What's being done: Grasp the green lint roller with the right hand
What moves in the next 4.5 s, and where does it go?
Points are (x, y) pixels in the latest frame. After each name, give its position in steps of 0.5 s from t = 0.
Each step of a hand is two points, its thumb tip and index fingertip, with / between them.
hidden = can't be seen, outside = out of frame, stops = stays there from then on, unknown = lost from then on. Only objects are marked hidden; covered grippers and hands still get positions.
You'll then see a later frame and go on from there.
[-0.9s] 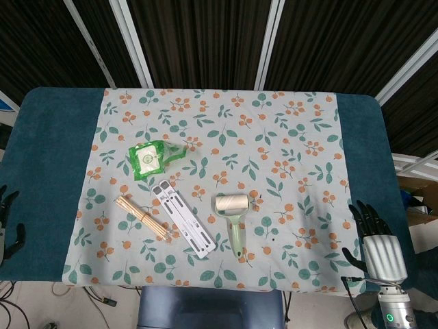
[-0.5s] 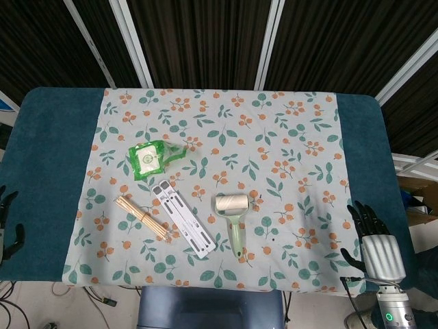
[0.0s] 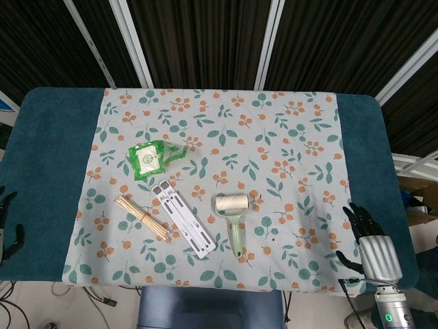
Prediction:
green lint roller: (233, 217) (233, 217) (233, 217) (233, 217) (233, 217) (233, 217) (236, 215) (241, 209) (249, 192) (257, 171)
left robot hand: (19, 225)/(16, 192) (19, 224)/(14, 192) (18, 224)/(13, 192) (16, 224)/(11, 193) (15, 224)/(8, 193) (12, 225)/(6, 194) (13, 226)/(8, 196) stops
right robot hand: (337, 252)/(344, 208) (304, 260)/(300, 212) (271, 252)/(263, 204) (241, 240)/(231, 193) (225, 227)/(215, 182) (225, 223)/(214, 183) (227, 219)/(218, 186) (231, 212)/(225, 183) (238, 191)/(235, 165) (246, 167)/(246, 142)

